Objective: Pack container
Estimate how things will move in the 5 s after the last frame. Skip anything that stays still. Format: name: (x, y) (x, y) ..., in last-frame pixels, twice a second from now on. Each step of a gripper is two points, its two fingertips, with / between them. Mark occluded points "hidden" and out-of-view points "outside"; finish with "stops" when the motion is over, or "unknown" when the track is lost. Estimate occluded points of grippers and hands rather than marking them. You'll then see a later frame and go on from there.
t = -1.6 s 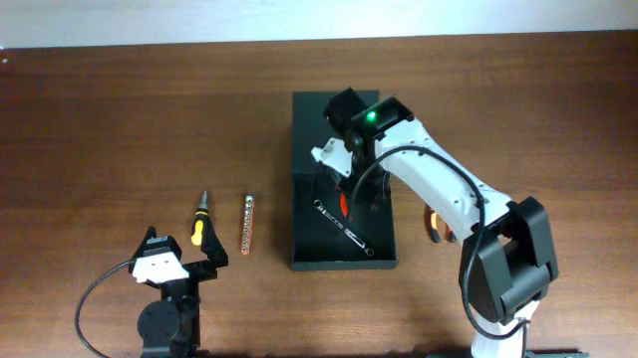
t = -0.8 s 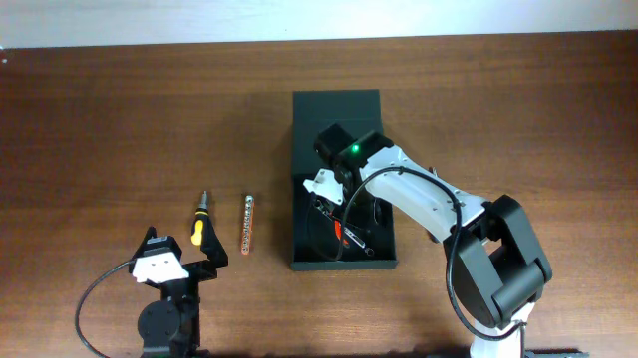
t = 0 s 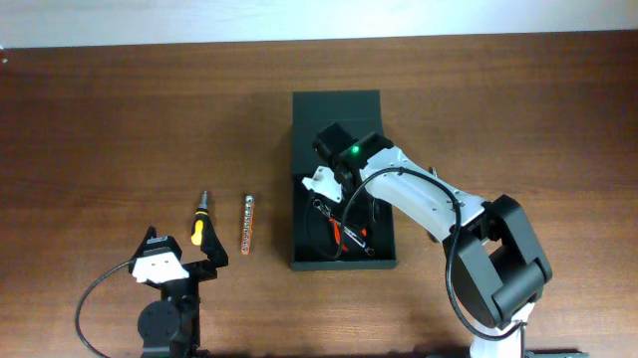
robot's right gripper: (350, 226)/(360, 205) (350, 163)/(385, 125) (438, 122)/(495, 106) (487, 169)/(547, 166) (461, 196)/(512, 193) (452, 198)/(498, 192) (445, 203)/(489, 198) (441, 221)/(484, 217) (440, 215)/(483, 212) (442, 218)/(481, 218) (455, 218)/(469, 219)

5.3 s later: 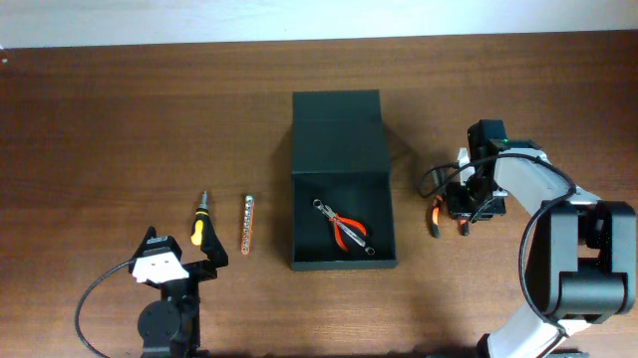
orange and black needle-nose pliers: (447, 204) (447, 200) (452, 172) (406, 176) (360, 180) (333, 195) (335, 218) (334, 226) stops
robot's right gripper: (458, 218)/(465, 218) (460, 217)/(461, 217) (467, 182)/(468, 182) (432, 125)/(432, 124) (368, 162)/(369, 162) (359, 198)/(360, 198) (363, 221)/(363, 221) (362, 225)/(362, 225) (362, 228)/(362, 228) (356, 236)/(366, 220) (343, 197)/(360, 174)

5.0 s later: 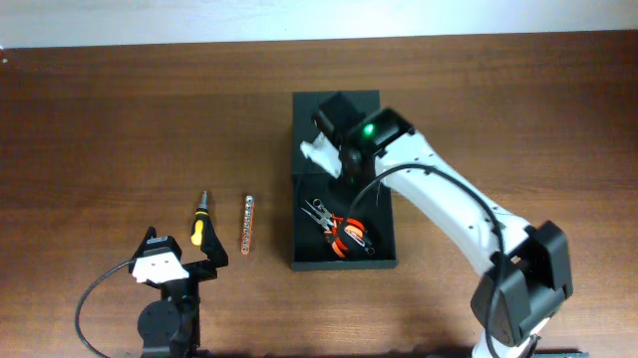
robot's left gripper: (155, 230)/(206, 218) (155, 230)/(206, 218) (155, 230)/(206, 218) (153, 229)/(204, 217) (165, 222)/(218, 218) (141, 194)/(202, 187) (165, 229)/(216, 223) (171, 215)/(219, 209) (174, 216)/(222, 210) (180, 225)/(227, 218) (183, 225)/(229, 222)
robot's right gripper: (343, 197)/(360, 174) (418, 124)/(470, 93) (574, 117)/outside (608, 127)/outside (601, 129)/outside stops

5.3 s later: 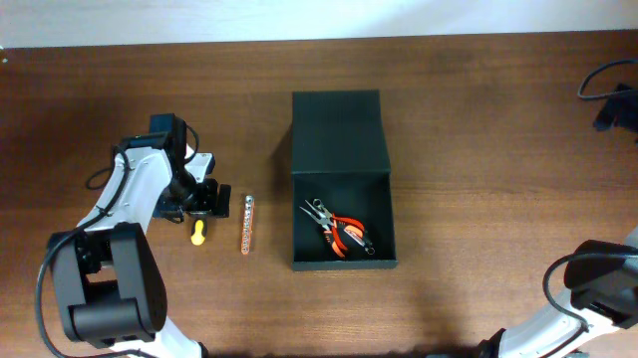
robot's left gripper: (183, 217)/(228, 217) (177, 227)/(222, 226) (181, 227)/(226, 224) (181, 225)/(226, 222) (172, 225)/(217, 220) (172, 224)/(217, 219) (175, 230)/(219, 224) (180, 228)/(224, 224) stops

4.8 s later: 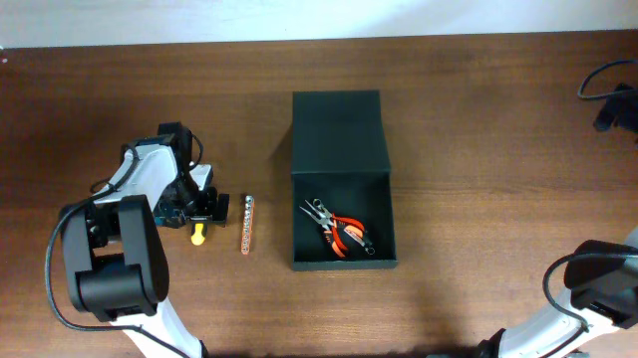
yellow and black stubby screwdriver: (200, 220) (200, 220) (200, 220) (200, 220) (200, 220) (200, 220) (200, 220) (200, 220) (199, 220) (200, 194) (227, 174)
robot's left gripper: (180, 230)/(225, 228) (180, 231)/(225, 229) (180, 232)/(225, 230) (180, 233)/(225, 231) (180, 233)/(225, 231) (180, 230)/(225, 228) (187, 230)/(219, 228) (194, 229)/(212, 228) (197, 229)/(209, 228) (199, 202)/(211, 200) (227, 142)/(240, 143)

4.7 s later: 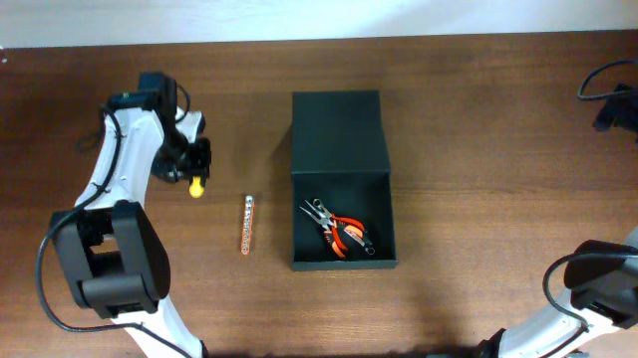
yellow and black stubby screwdriver: (197, 171) (247, 176) (296, 180) (335, 190) (332, 217) (332, 237) (344, 246) stops
robot's left gripper: (196, 176)/(209, 175) (270, 142)/(283, 146) (323, 187)/(334, 195) (332, 190)/(342, 197) (328, 219)/(338, 226) (317, 213)/(353, 238) (331, 156)/(370, 182) (242, 133)/(295, 143) (211, 168)/(266, 167) (221, 199)/(270, 198) (223, 232)/(270, 226)

